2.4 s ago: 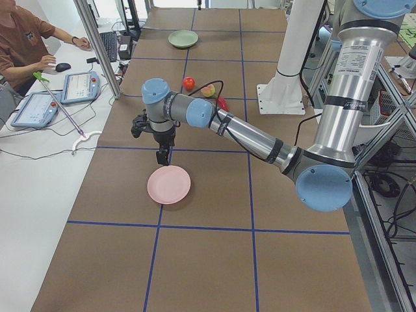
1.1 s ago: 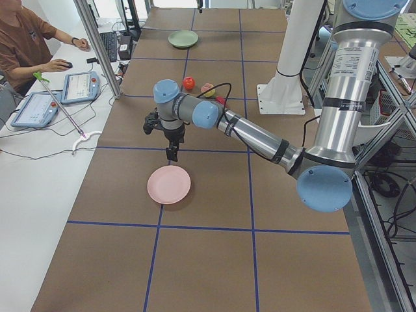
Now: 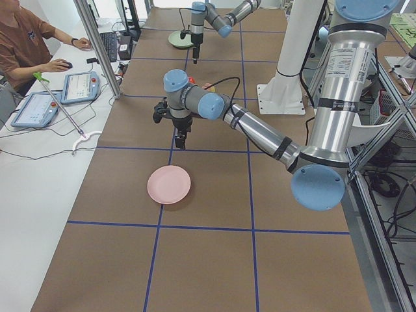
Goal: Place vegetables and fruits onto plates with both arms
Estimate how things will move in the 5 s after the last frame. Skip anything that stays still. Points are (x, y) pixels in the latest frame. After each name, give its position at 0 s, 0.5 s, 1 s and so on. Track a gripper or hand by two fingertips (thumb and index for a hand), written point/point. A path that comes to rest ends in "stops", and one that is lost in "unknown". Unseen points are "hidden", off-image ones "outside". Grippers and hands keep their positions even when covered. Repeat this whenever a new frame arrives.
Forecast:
red pomegranate: (188, 83) (188, 83) (188, 83) (188, 82) (183, 69) (178, 56) (175, 43) (181, 31) (188, 31) (192, 32) (192, 34)
hand on the right: (85, 47)/(90, 46) (93, 45)/(98, 43) (100, 43)/(106, 41) (107, 40)/(112, 38) (106, 42)/(111, 40) (104, 43)/(110, 41) (101, 46)/(106, 44) (91, 53)/(95, 54) stops
robot's left gripper: (183, 149)/(189, 133) (183, 149)/(189, 133) (183, 149)/(189, 133) (183, 149)/(189, 133) (183, 149)/(189, 133) (183, 146)/(189, 130) (187, 136)/(191, 121) (192, 115)/(195, 101) (192, 109)/(194, 97) (193, 114)/(196, 103) (197, 117)/(200, 107)
robot's right gripper: (194, 68)/(196, 63) (189, 77)/(193, 72) (186, 80)/(190, 74) (187, 84)/(191, 79) (187, 86)/(191, 80) (177, 72)/(181, 67) (173, 47)/(176, 43) (181, 34)/(183, 30) (190, 34)/(191, 30) (190, 34)/(191, 29) (189, 31)/(189, 27)

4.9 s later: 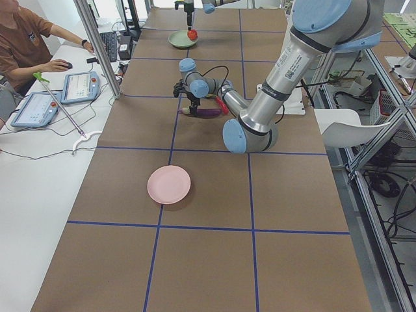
purple eggplant: (202, 112) (200, 109) (188, 116) (169, 132) (164, 150) (159, 169) (155, 184) stops
hand on the right: (90, 52)/(94, 53) (90, 51)/(94, 52) (90, 51)/(94, 51) (89, 51)/(94, 51) (76, 52)/(81, 53) (64, 54)/(68, 54) (53, 55)/(57, 55) (52, 56)/(56, 56) (48, 56)/(52, 57) (46, 57)/(50, 59) (45, 59)/(49, 60)
robot's left gripper: (197, 117)/(200, 107) (199, 116)/(201, 109) (189, 112)/(190, 107) (168, 135)/(168, 129) (151, 170)/(153, 165) (151, 190)/(153, 180) (152, 184)/(156, 168) (154, 167)/(157, 150) (155, 163)/(159, 146) (157, 163)/(161, 146) (158, 159)/(161, 142)
robot's right gripper: (189, 32)/(190, 27) (187, 30)/(188, 27) (189, 37)/(192, 34) (196, 54)/(201, 51) (200, 61)/(205, 58) (203, 64)/(207, 61) (206, 68)/(210, 65) (206, 77)/(213, 74) (202, 82)/(212, 81) (202, 86)/(212, 86) (203, 90)/(212, 90)

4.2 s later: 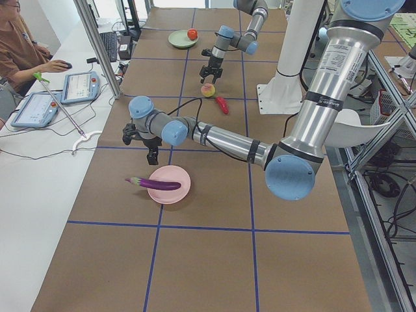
yellow-pink peach: (208, 90) (205, 87) (202, 83) (197, 73) (187, 55) (178, 37) stops
hand on the left: (64, 63)/(70, 66) (64, 63)/(70, 66) (64, 63)/(70, 66) (60, 59)/(65, 61) (53, 51)/(57, 50) (45, 43)/(48, 39) stops
robot's left gripper: (156, 163)/(159, 146) (157, 163)/(161, 146) (161, 152)/(163, 135) (186, 117)/(183, 103) (206, 103)/(202, 90) (212, 95)/(208, 84) (218, 95)/(213, 84) (221, 99)/(215, 89) (220, 99)/(219, 89) (217, 97)/(223, 87) (221, 96)/(229, 86)
robot's right gripper: (202, 83)/(212, 84) (202, 87)/(212, 88) (202, 88)/(211, 89) (187, 69)/(195, 68) (176, 49)/(182, 46) (174, 39)/(177, 33) (177, 36)/(180, 30) (178, 36)/(181, 29) (178, 35)/(180, 29) (177, 32)/(180, 27) (180, 32)/(183, 27)

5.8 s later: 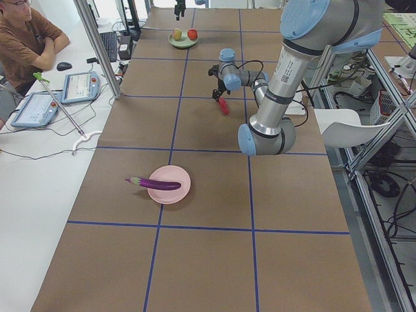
red chili pepper: (222, 105) (222, 105) (222, 105) (223, 106) (223, 103) (208, 106) (188, 115) (180, 135) (172, 154) (166, 168) (167, 171)
robot's left gripper: (218, 101)/(229, 95) (212, 103)/(223, 96) (213, 105)/(223, 99) (217, 106)/(227, 99) (220, 105)/(226, 101) (203, 102)/(207, 99) (179, 123)/(182, 120) (166, 149)/(167, 144) (162, 167)/(164, 162) (161, 173)/(163, 165) (157, 173)/(161, 158)
robot's right gripper: (178, 24)/(183, 20) (187, 18)/(191, 15) (198, 19)/(202, 16) (200, 21)/(203, 18) (199, 22)/(203, 19) (199, 23)/(203, 20) (198, 24)/(201, 21) stops

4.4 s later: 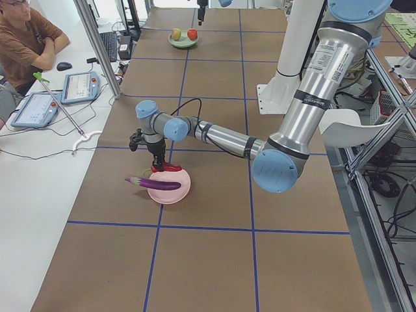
robot's left gripper: (162, 171)/(163, 165) (158, 175)/(162, 161) (153, 167)/(157, 151) (161, 191)/(166, 171) (169, 215)/(172, 191) (172, 214)/(174, 191) (176, 215)/(177, 191) (178, 212)/(180, 188) (182, 211)/(184, 188) (185, 212)/(186, 189) (188, 213)/(190, 189)
robot's right gripper: (200, 27)/(202, 23) (199, 27)/(201, 23) (198, 24)/(200, 20) (197, 17)/(199, 13) (199, 9)/(200, 3) (204, 8)/(205, 2) (205, 8)/(205, 2) (205, 8)/(206, 2) (208, 9)/(208, 4) stops

